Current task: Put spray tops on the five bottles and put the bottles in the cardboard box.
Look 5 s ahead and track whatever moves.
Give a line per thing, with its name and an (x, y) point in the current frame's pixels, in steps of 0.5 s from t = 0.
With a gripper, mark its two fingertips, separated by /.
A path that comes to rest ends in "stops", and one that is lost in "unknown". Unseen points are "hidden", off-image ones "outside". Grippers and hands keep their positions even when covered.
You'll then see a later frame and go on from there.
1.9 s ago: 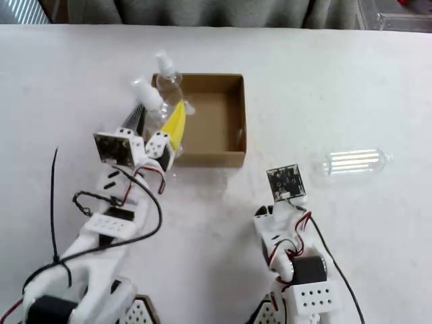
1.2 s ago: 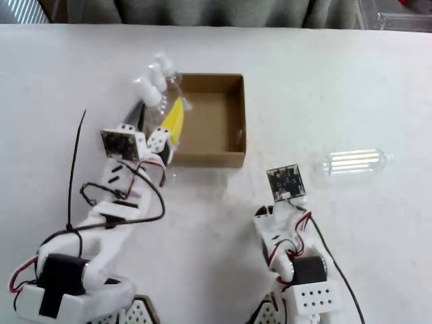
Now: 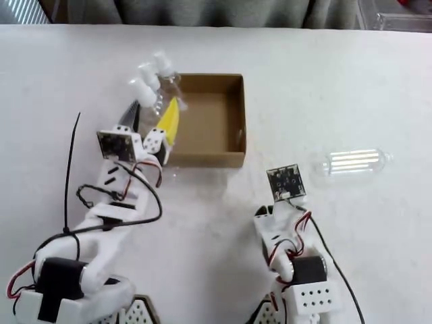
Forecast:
clear bottle with spray top: (169, 86) (169, 86) (168, 80) (167, 72) (167, 78) (167, 83) (166, 84) (165, 85) (165, 87) (165, 90) (165, 91)
clear bottle with pump top: (153, 118) (152, 117) (154, 115) (157, 113) (157, 114) (154, 114) (148, 113) (142, 112) (137, 140) (133, 176) (130, 191)
clear plastic bottle: (163, 112) (163, 112) (162, 113) (159, 114) (181, 123) (194, 129) stops
white pump top with tube: (151, 80) (151, 79) (147, 78) (140, 76) (139, 87) (138, 93) hidden hidden hidden (140, 98) (140, 98)
left gripper: (138, 101)/(175, 97) (138, 99)/(175, 96) (140, 97)/(176, 95) (142, 95)/(178, 94) (142, 96)/(178, 95) (139, 97)/(175, 95) (129, 95)/(170, 92) (120, 94)/(164, 90) (118, 127)/(160, 124) (119, 168)/(157, 168) (117, 185)/(153, 186)
right gripper: (263, 207)/(270, 206) (263, 207)/(270, 206) (263, 207)/(270, 206) (263, 207)/(270, 206) (263, 207)/(270, 206) (263, 207)/(270, 206) (263, 207)/(270, 206) (263, 207)/(270, 206) (263, 213)/(270, 211) (263, 221)/(269, 217) (267, 219)/(272, 214)

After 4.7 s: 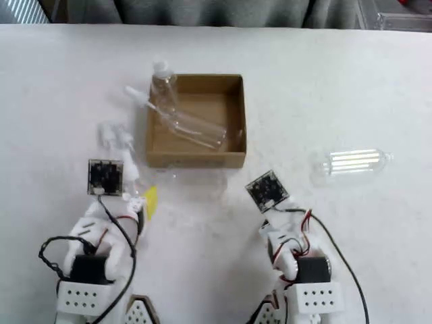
brown cardboard box: (196, 121) (196, 121) (196, 121) (196, 121) (196, 121) (196, 121) (196, 121) (196, 123) (200, 130) (200, 132) (200, 134)
clear bottle with spray top: (165, 91) (165, 91) (165, 91) (165, 91) (165, 91) (165, 91) (164, 92) (164, 99) (171, 106) (173, 109) (175, 110)
clear bottle with pump top: (131, 190) (129, 191) (122, 194) (114, 194) stops
white pump top with tube: (140, 98) (140, 98) (140, 98) (140, 98) (140, 98) (140, 98) (140, 98) (137, 103) (140, 120) (143, 124) (141, 125)
clear plastic bottle: (192, 180) (192, 180) (192, 180) (192, 180) (192, 180) (192, 180) (192, 181) (192, 185) (192, 190) stops
left gripper: (119, 185)/(155, 186) (115, 186)/(152, 186) (110, 191)/(147, 192) (101, 191)/(138, 190) stops
right gripper: (263, 224)/(269, 219) (269, 215)/(274, 211) (250, 170)/(259, 161) (194, 140)/(203, 122) (186, 139)/(196, 119) (179, 137)/(190, 117) (176, 136)/(187, 117) (175, 138)/(186, 119) (179, 142)/(187, 123) stops

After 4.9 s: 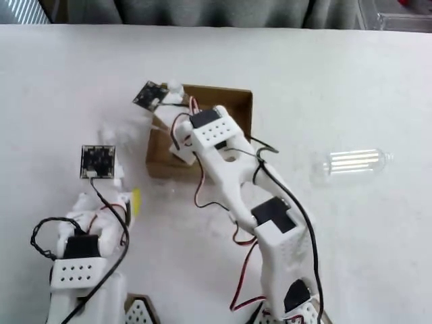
clear bottle with pump top: (115, 192) (115, 192) (115, 192) (115, 192) (115, 192) (114, 192) (102, 180) (97, 152) (102, 119) (133, 121) (148, 118)
clear plastic bottle: hidden (196, 138) hidden hidden hidden (247, 227) (247, 224) stops
white pump top with tube: (141, 124) (141, 126) (140, 136) (140, 140) (140, 140) (140, 140) (140, 140) (140, 140) (140, 140) hidden hidden
left gripper: (101, 188)/(138, 188) (101, 188)/(138, 187) (101, 188)/(138, 187) (101, 188)/(138, 187) (101, 188)/(138, 187) (101, 188)/(137, 187) (86, 173)/(124, 170) (78, 141)/(120, 135) (82, 104)/(126, 96) (115, 103)/(159, 99) (131, 102)/(172, 101)
right gripper: (180, 143)/(189, 124) (182, 144)/(190, 125) (188, 169)/(198, 148) (209, 198)/(220, 178) (221, 217)/(230, 197) (237, 217)/(247, 197) (274, 211)/(288, 194) (292, 209)/(308, 193) stops

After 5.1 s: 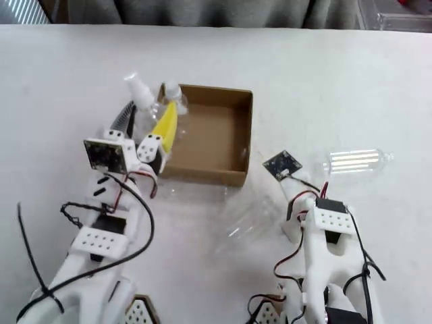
clear bottle with pump top: (150, 116) (156, 124) (160, 124) (164, 124) (166, 129) (168, 134) (168, 139) (164, 145) (163, 153) (168, 146) (167, 142)
left gripper: (133, 101)/(173, 101) (141, 107)/(178, 107) (147, 108)/(182, 109) (151, 109)/(187, 111) (153, 113)/(191, 116) (154, 117)/(196, 121) (152, 120)/(194, 123) (146, 122)/(182, 121) (146, 124)/(182, 126) (150, 119)/(192, 120) (147, 115)/(203, 114)

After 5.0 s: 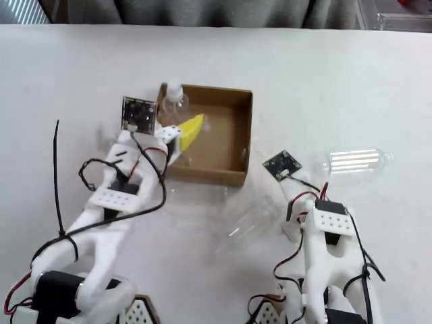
clear bottle with pump top: (167, 142) (171, 137) (177, 131) (174, 135) stops
left gripper: (147, 115)/(203, 114) (153, 110)/(207, 110) (155, 109)/(208, 108) (155, 109)/(209, 109) (152, 111)/(207, 111) (147, 114)/(203, 117) (144, 121)/(198, 126) (151, 146)/(187, 153) (159, 156)/(184, 163) (168, 156)/(188, 162) (177, 157)/(192, 161)

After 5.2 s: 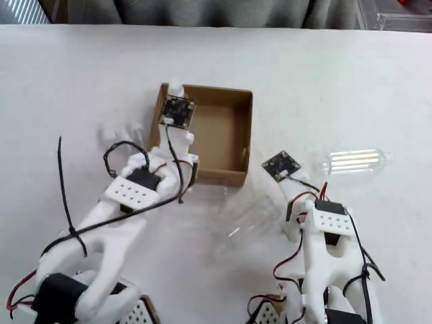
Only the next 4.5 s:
clear bottle with spray top: (176, 110) (176, 107) (175, 105) (174, 103) stops
clear bottle with pump top: (177, 136) (175, 131) (173, 124) (171, 120) (168, 118) stops
left gripper: (181, 157)/(193, 161) (178, 153)/(189, 156) (176, 150)/(187, 153) (175, 147)/(187, 151) (174, 145)/(187, 148) (174, 143)/(185, 146) (173, 143)/(184, 146) (172, 145)/(183, 149) (168, 151)/(179, 155) (152, 172)/(165, 177)

